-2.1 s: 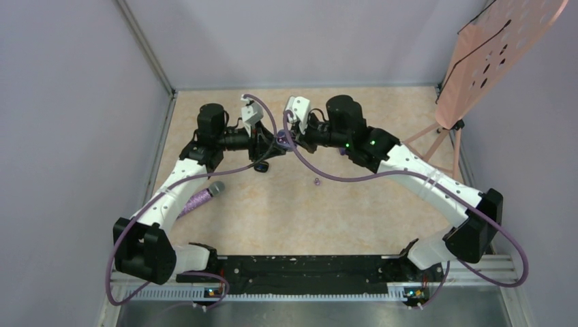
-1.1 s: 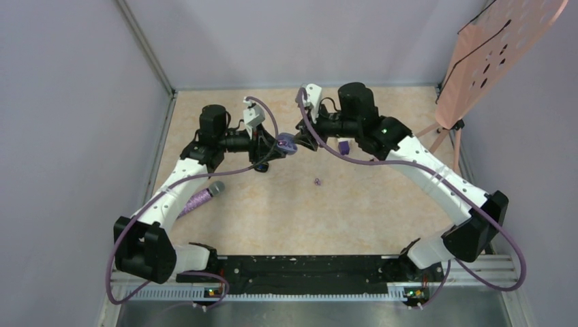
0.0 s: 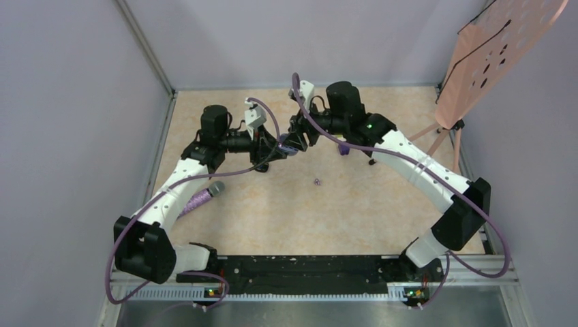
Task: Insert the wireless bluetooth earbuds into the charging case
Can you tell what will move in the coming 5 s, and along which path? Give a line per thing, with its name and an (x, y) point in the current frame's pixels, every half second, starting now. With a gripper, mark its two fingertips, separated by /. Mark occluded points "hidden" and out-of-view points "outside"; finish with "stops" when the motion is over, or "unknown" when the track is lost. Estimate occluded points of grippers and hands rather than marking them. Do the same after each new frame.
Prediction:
purple charging case: (288, 145) (282, 141) (270, 134) (264, 130) (259, 127) (256, 126) (255, 126) (254, 127) stops
robot's left gripper: (286, 149)/(287, 155) (282, 145)/(284, 150) (267, 139)/(270, 143) (263, 138)/(267, 141) (259, 134)/(262, 137) (255, 134)/(259, 137) (254, 133)/(258, 136) (254, 134)/(258, 137) stops
robot's right gripper: (282, 142)/(288, 131) (295, 130)/(301, 119) (322, 175)/(325, 172) (327, 181)/(328, 176) (333, 191)/(328, 185) (326, 191)/(319, 188) (331, 186)/(325, 183) (331, 189)/(323, 186) (327, 189)/(319, 186) (317, 182)/(310, 180) (312, 178)/(311, 178)

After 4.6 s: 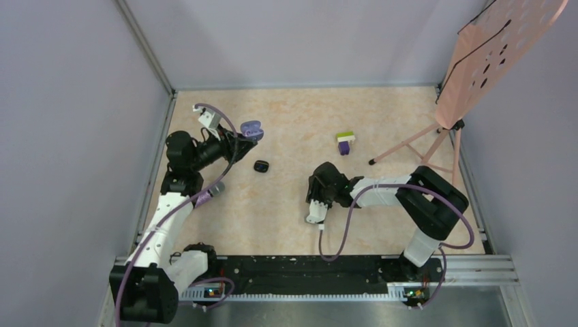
purple charging case: (252, 131) (251, 131) (257, 131) (264, 133) (267, 132) (267, 132) (265, 132) (264, 133) (260, 129) stops
small purple earbud: hidden hidden hidden (305, 146) hidden hidden hidden (353, 192) stops
robot's left gripper: (251, 137)/(256, 140) (251, 137)/(255, 140) (254, 132)/(258, 135) (263, 139)/(265, 143) (271, 142)/(273, 146) (265, 137)/(269, 140) (263, 140)/(267, 143) (262, 139)/(266, 143) (257, 135)/(261, 138) stops
robot's right gripper: (316, 182)/(309, 179) (310, 176)/(310, 176) (300, 127)/(300, 127) (304, 141)/(304, 141) (296, 127)/(296, 127) (340, 155)/(341, 155) (360, 181)/(360, 181) (340, 178)/(349, 176) (341, 179)/(342, 173) (342, 183)/(341, 178) (349, 195)/(348, 191)

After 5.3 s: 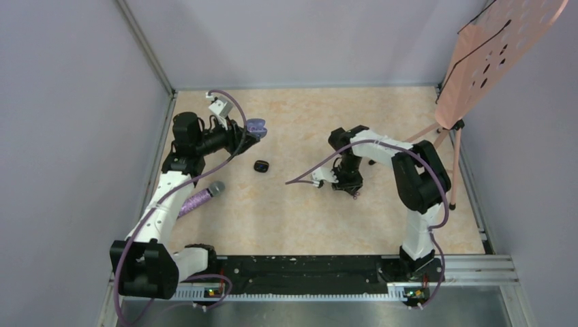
purple charging case: (256, 128) (256, 128) (260, 130) (277, 135) (280, 132) (279, 128) (277, 127) (276, 127) (276, 128) (278, 132) (280, 136)
small purple earbud: (355, 195) (357, 198) hidden (291, 120) hidden hidden hidden hidden hidden hidden (284, 141)
robot's left gripper: (254, 135)/(258, 138) (254, 134)/(258, 137) (258, 136)/(262, 139) (278, 143)/(280, 147) (279, 139)/(281, 142) (279, 135)/(281, 139) (278, 134)/(279, 137) (277, 134)/(279, 138) (277, 134)/(279, 138) (277, 137)/(279, 141) (280, 144)/(281, 149)
robot's right gripper: (352, 195)/(350, 192) (355, 197)/(355, 197) (335, 163)/(335, 163) (300, 116)/(300, 115) (285, 123)/(286, 122) (285, 122)/(286, 121) (285, 122)/(285, 121) (285, 123)/(285, 122) (283, 127)/(283, 127) (285, 144)/(291, 115) (283, 156)/(285, 131)

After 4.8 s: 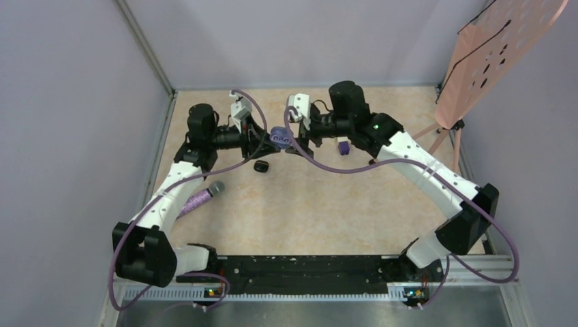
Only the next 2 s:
purple charging case: (281, 137) (279, 133) (283, 170) (287, 192) (285, 191)
robot's left gripper: (279, 143)/(280, 148) (277, 137)/(279, 140) (280, 177)/(281, 178) (282, 197)/(286, 199) (265, 157)/(280, 164)
robot's right gripper: (285, 150)/(289, 122) (287, 156)/(289, 130) (321, 169)/(335, 145) (330, 178)/(344, 156) (326, 160)/(345, 141)

